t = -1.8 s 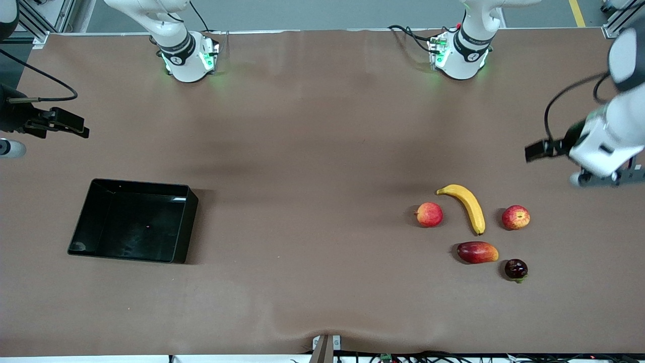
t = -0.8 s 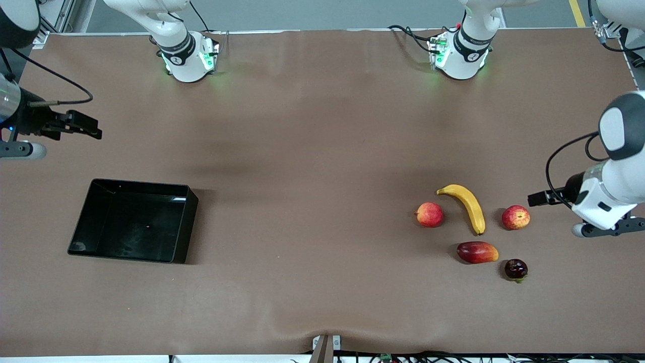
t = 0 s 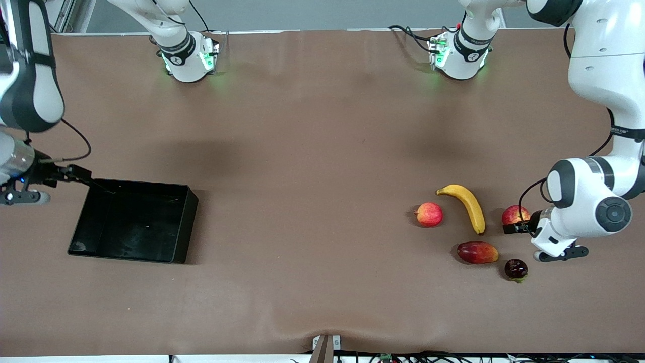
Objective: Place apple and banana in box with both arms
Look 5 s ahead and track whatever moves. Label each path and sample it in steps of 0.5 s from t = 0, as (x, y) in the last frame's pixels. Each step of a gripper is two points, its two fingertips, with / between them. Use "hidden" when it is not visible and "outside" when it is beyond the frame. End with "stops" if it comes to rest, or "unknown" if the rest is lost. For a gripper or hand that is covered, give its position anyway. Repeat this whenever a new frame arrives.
black box: (134, 221) (134, 221) (134, 221) (135, 221) (146, 216) (193, 209) (266, 201) (319, 196) (338, 198) stops
red-yellow apple: (516, 217) (517, 217) (515, 215) (501, 209) (470, 199) (450, 196) (449, 195) (429, 188) (392, 187) (368, 191) (364, 192)
robot's left gripper: (507, 230)/(535, 225) (502, 222)/(530, 218) (507, 219)/(529, 217) (495, 208)/(519, 207) (456, 201)/(480, 198) (436, 197)/(460, 194) (442, 200)/(467, 195) (420, 191)/(443, 185) (379, 192)/(401, 184) (358, 198)/(378, 191) (354, 196)/(374, 190)
robot's right gripper: (56, 183)/(90, 182) (63, 202)/(94, 202) (64, 211)/(93, 210) (82, 212)/(100, 211) (96, 208)/(98, 207) (140, 207)/(141, 206) (216, 193)/(217, 193) (273, 182)/(275, 182) (290, 184)/(296, 185) (280, 184)/(303, 189) (240, 185)/(267, 193)

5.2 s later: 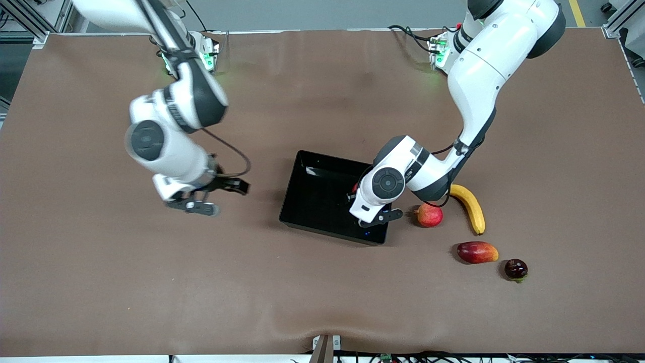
yellow banana: (467, 205) (467, 205) (467, 205) (468, 205) (460, 203) (413, 193) (367, 182) (333, 185) (325, 190) stops
robot's left gripper: (352, 197)/(376, 191) (387, 216)/(416, 206) (467, 220)/(493, 205) (460, 213)/(483, 200) (468, 206)/(477, 201) (462, 198)/(474, 193) (373, 179)/(385, 176) (332, 185)/(343, 182) (325, 189)/(336, 186) (327, 205)/(353, 196) (452, 210)/(491, 200)
robot's right gripper: (215, 186)/(244, 192) (146, 179)/(176, 179) (111, 157)/(144, 155) (68, 134)/(108, 132) (51, 126)/(92, 123) (49, 124)/(91, 121) (50, 125)/(91, 121) (51, 128)/(92, 125) (55, 133)/(95, 130) (58, 134)/(99, 130) (60, 135)/(100, 131)

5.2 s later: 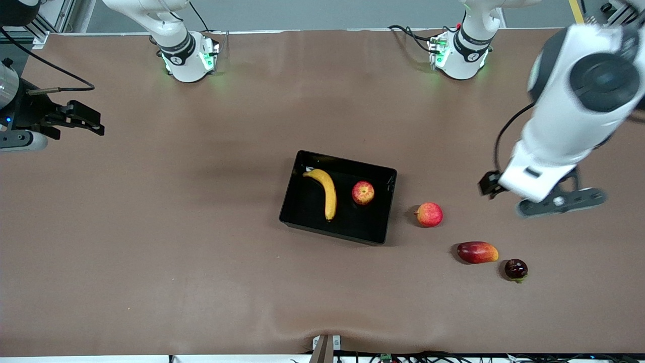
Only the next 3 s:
robot's left gripper: (492, 194)/(536, 187) (541, 152)/(588, 149) (546, 120)/(591, 118) (541, 119)/(585, 118) (545, 116)/(590, 116) (546, 115)/(590, 112) (552, 113)/(597, 110)

